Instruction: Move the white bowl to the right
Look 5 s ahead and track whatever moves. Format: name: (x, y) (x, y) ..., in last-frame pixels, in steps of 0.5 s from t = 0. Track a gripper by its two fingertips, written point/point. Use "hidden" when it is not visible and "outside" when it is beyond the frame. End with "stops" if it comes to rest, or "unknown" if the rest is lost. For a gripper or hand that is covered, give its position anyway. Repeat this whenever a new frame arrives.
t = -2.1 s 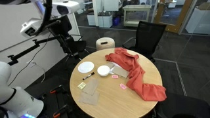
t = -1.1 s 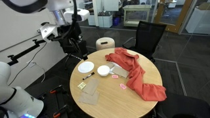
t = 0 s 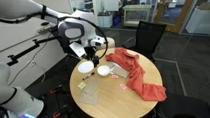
gripper: (96, 67)/(89, 60) (99, 71)/(93, 65) (99, 72)/(93, 65) (101, 74)/(95, 68) (104, 76)/(99, 70) (105, 77)/(100, 71) (108, 77)/(102, 71) (110, 77)/(105, 71) (111, 77)/(106, 72) (111, 77)/(108, 74) (109, 75)/(109, 75)

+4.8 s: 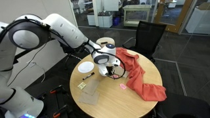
white bowl: (105, 71) (105, 70) (106, 70) (107, 73) (109, 78) (110, 84) (111, 89) (111, 91) stops
gripper: (109, 76)/(109, 75) (110, 75)/(109, 74) (110, 74)/(110, 74) (110, 79)/(110, 78) (111, 86)/(111, 85) (111, 92)/(111, 91) (110, 96)/(110, 96) (109, 98)/(110, 97) (108, 100)/(109, 96) (107, 102)/(110, 92) (106, 94)/(108, 84)

